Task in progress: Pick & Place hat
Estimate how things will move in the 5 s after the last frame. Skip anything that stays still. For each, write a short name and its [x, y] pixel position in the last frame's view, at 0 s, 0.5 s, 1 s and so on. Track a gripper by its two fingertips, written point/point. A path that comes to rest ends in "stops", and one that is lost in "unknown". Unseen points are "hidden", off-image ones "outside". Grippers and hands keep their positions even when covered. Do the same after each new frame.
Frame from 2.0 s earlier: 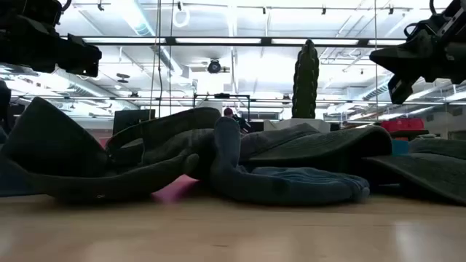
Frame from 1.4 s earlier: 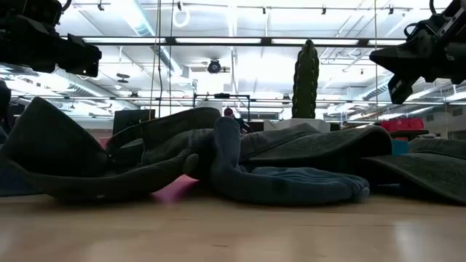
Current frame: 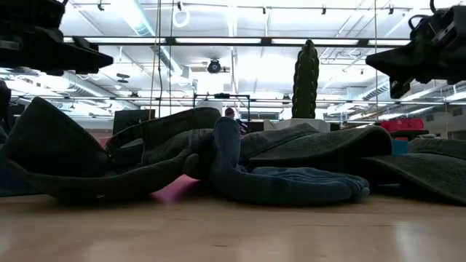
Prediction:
robot's left gripper: [116, 62]/[106, 61] [125, 35]/[121, 34] outside outside outside outside outside outside outside stops
robot's right gripper: [367, 60]/[366, 61] [365, 57]/[364, 59] [368, 36]/[368, 38] outside outside outside outside/[365, 0] [405, 33]/[406, 51] [451, 66]/[460, 88] outside outside

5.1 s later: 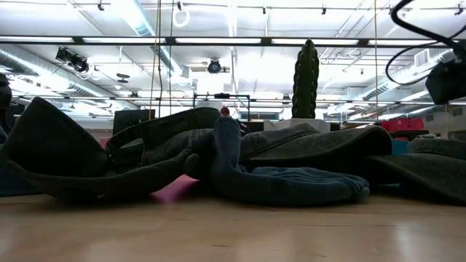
dark grey baseball cap: [431, 170] [435, 164] [412, 120] [389, 76] [375, 72] [377, 108] [380, 120] [384, 132] [386, 142] [387, 151] hidden
robot's left gripper: outside outside outside outside outside outside outside outside outside outside [188, 9]/outside
robot's right gripper: outside outside outside [446, 38]/[446, 38] [396, 61]/[396, 61] [406, 99]/[406, 99] [402, 118]/[402, 118] [405, 125]/[405, 125] [402, 134]/[400, 133] [404, 121]/[395, 116] [354, 72]/[354, 83]

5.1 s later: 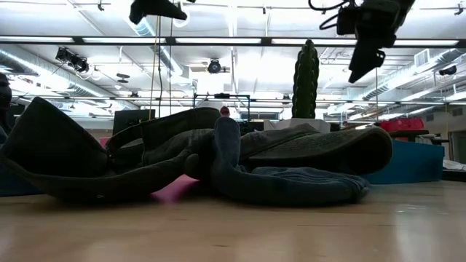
dark grey baseball cap: [106, 154] [106, 154] [106, 154] [106, 154] [106, 154] [141, 107] [176, 60] [211, 13] hidden hidden [218, 135]
dark grey baseball cap: [313, 150] [313, 150] [313, 150] [313, 150] [313, 150] [316, 153] [319, 155] [322, 158] [322, 158] [321, 157] [320, 155]
blue denim cap: [277, 175] [277, 175] [277, 175] [277, 175] [277, 175] [273, 170] [270, 165] [267, 161] [267, 161] [267, 163] [268, 167]
robot's left gripper: [188, 17]/[195, 1] [206, 61]/[207, 42] [198, 102]/[195, 84] [174, 129]/[166, 114] [172, 129]/[167, 124] [173, 119]/[173, 118] [175, 50]/[175, 50] outside outside outside outside
robot's right gripper: [350, 69]/[349, 81] [347, 50]/[341, 68] [343, 37]/[334, 58] [337, 24]/[327, 47] [343, 19]/[332, 44] [340, 23]/[333, 46] [337, 27]/[334, 42] [335, 23]/[331, 41] [334, 11]/[329, 29] outside outside

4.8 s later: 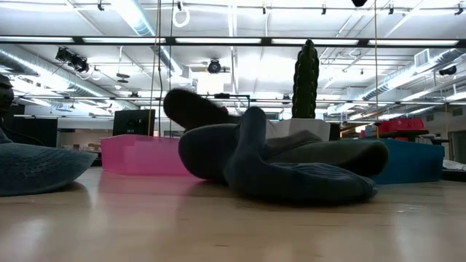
dark grey baseball cap: [222, 130] [213, 143] [213, 143] [213, 143] [213, 143] [213, 143] [212, 143] [210, 143] stops
dark grey baseball cap: [320, 155] [319, 154] [319, 154] [319, 154] [319, 154] [318, 155] [311, 138] [298, 94] [284, 51] [307, 58] [337, 78]
blue denim cap: [268, 167] [268, 167] [268, 167] [268, 167] [268, 167] [267, 167] [269, 168] [278, 168] [288, 169] stops
robot's left gripper: outside outside outside outside stops
robot's right gripper: outside outside [409, 31]/[372, 42] [412, 77]/[366, 78] [385, 125]/[348, 117] [381, 157]/[347, 143] [356, 146]/[344, 141] [339, 90]/[338, 90] [313, 1]/[313, 1] [358, 12]/[358, 12] [357, 31]/[357, 31]

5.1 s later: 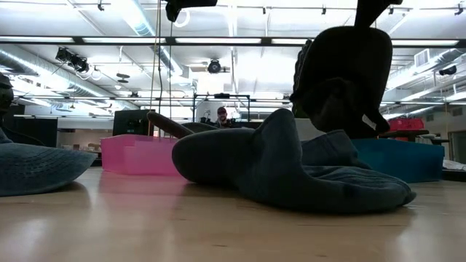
dark grey baseball cap: [344, 82] [354, 78] [363, 74] [398, 113] [390, 109] [383, 116] [376, 122] [373, 126] [383, 121] [388, 121] [384, 127]
robot's right gripper: [357, 35]/[357, 35] [364, 37]/[364, 37] [380, 27]/[380, 27] [400, 75]/[400, 75] [392, 65]/[392, 65] [384, 67]/[384, 67] [373, 83]/[373, 83] [370, 89]/[370, 89] [384, 78]/[384, 78] [386, 80]/[386, 80] [381, 97]/[381, 97]

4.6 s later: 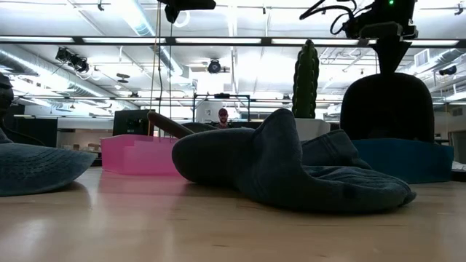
dark grey baseball cap: [388, 121] [383, 129] [377, 137] [376, 145] [390, 148] stops
robot's left gripper: [214, 6]/[214, 5] [214, 6]/[214, 5] [214, 6]/[214, 5] [214, 6]/[214, 5] [214, 6]/[214, 5] [214, 6]/[214, 5] [192, 41]/[192, 40] [154, 87]/[170, 78] [143, 120]/[165, 113] [152, 130]/[175, 123] [166, 125]/[168, 125]
robot's right gripper: [384, 80]/[384, 80] [380, 101]/[380, 101] [366, 117]/[367, 117] [349, 127]/[350, 127] [343, 144]/[353, 146] [333, 114]/[345, 118] [336, 75]/[337, 77] [307, 53]/[309, 58] [306, 46]/[307, 53] [304, 40]/[305, 47] [302, 39]/[303, 46]

